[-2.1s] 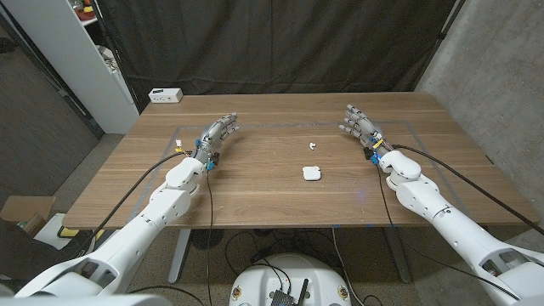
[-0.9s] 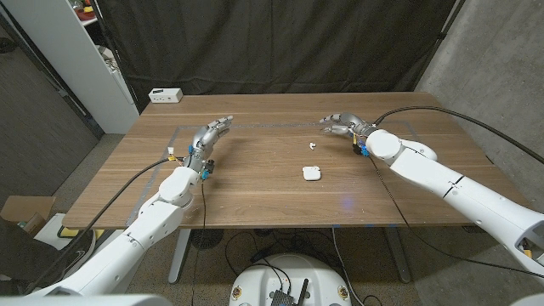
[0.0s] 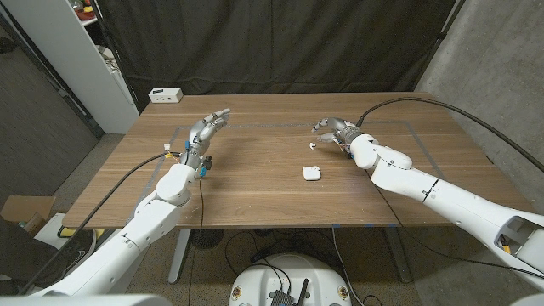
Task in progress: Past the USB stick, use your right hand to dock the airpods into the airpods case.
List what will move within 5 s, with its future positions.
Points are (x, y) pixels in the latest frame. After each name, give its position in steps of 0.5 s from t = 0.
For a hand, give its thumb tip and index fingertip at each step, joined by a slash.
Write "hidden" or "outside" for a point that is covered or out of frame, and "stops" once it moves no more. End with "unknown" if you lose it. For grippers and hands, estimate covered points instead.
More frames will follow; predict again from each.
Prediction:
right robot hand: (317, 138)/(312, 130) (312, 142)/(309, 135) (311, 143)/(309, 138) (312, 144)/(310, 140) (313, 145)/(310, 142) (312, 145)/(310, 143) stops

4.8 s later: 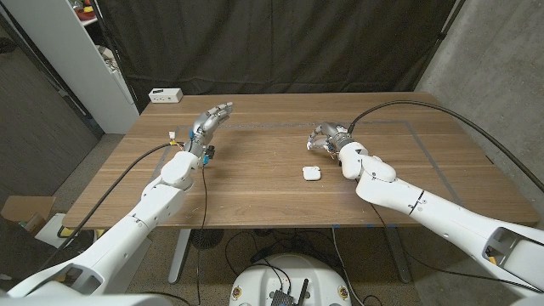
white earbud: (309, 146) (308, 150) (309, 156) (308, 159) (308, 162) (308, 165) stops
left robot hand: (228, 117)/(232, 104) (230, 116)/(234, 102) (233, 116)/(236, 102) (235, 115)/(238, 101) (236, 114)/(240, 101) (237, 114)/(241, 100) (238, 113)/(242, 100) stops
right robot hand: (310, 147)/(309, 144) (309, 151)/(308, 148) (309, 156)/(308, 153) (309, 159)/(307, 156) (309, 163)/(307, 159) (309, 166)/(307, 162) stops

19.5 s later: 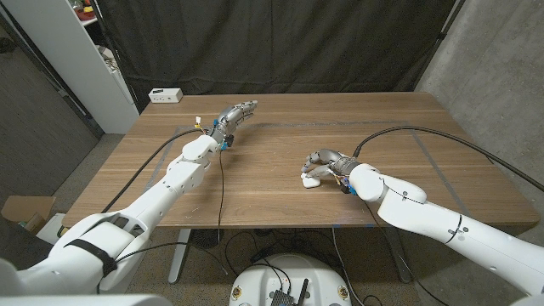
left robot hand: (252, 115)/(257, 101) (252, 115)/(256, 101) (252, 115)/(256, 101) (252, 115)/(256, 101) (251, 114)/(255, 100) (251, 113)/(255, 100) (253, 108)/(257, 95) (257, 97)/(263, 84) (256, 103)/(262, 90) (257, 105)/(262, 93) (258, 107)/(263, 94)
right robot hand: (306, 176)/(303, 171) (306, 175)/(303, 171) (306, 175)/(303, 171) (306, 174)/(303, 171) (306, 170)/(303, 167) (306, 167)/(304, 163) (305, 162)/(305, 157) (302, 157)/(305, 151) (294, 160)/(300, 150) (295, 165)/(302, 154) (296, 168)/(303, 156)

